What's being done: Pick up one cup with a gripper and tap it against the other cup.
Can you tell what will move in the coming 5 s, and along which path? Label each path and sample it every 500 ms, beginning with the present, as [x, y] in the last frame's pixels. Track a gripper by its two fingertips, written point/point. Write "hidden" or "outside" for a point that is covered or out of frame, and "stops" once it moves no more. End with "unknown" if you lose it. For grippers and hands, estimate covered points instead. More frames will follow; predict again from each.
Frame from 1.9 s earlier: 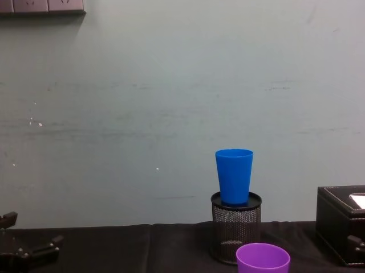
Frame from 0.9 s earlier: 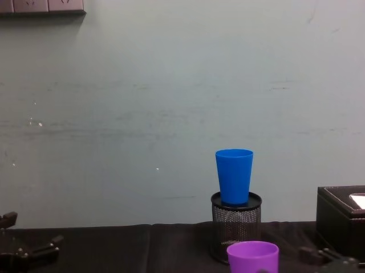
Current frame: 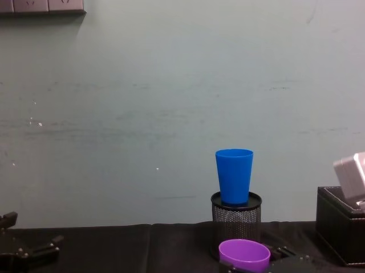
purple plastic cup: [245, 261] [250, 248] [265, 210] stops
right gripper: [221, 266]/[262, 249] [227, 241]/[268, 228] [244, 198]/[281, 188] stops

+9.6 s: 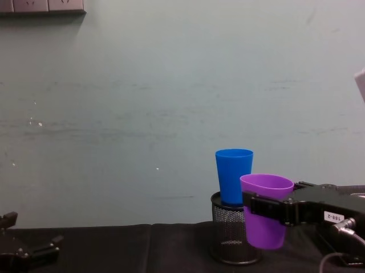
purple plastic cup: [266, 209] [263, 206] [249, 197] [252, 191] stops
right gripper: [244, 198]/[281, 187] [241, 195]/[278, 185] [229, 185]/[261, 177] [232, 178]/[262, 172] [232, 176]/[261, 171] stops

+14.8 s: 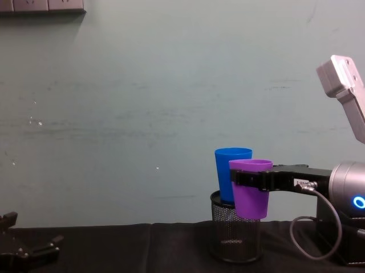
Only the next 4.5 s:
purple plastic cup: [251, 188] [251, 188] [251, 188] [251, 188] [251, 188] [246, 213] [251, 244] [259, 260] [260, 264] [260, 264]
right gripper: [232, 175]/[261, 169] [232, 175]/[261, 169] [232, 175]/[261, 169] [232, 175]/[261, 169] [232, 175]/[261, 169] [226, 200]/[258, 191] [228, 240]/[266, 226] [248, 248]/[290, 232] [278, 218]/[325, 205] [300, 223]/[349, 212]

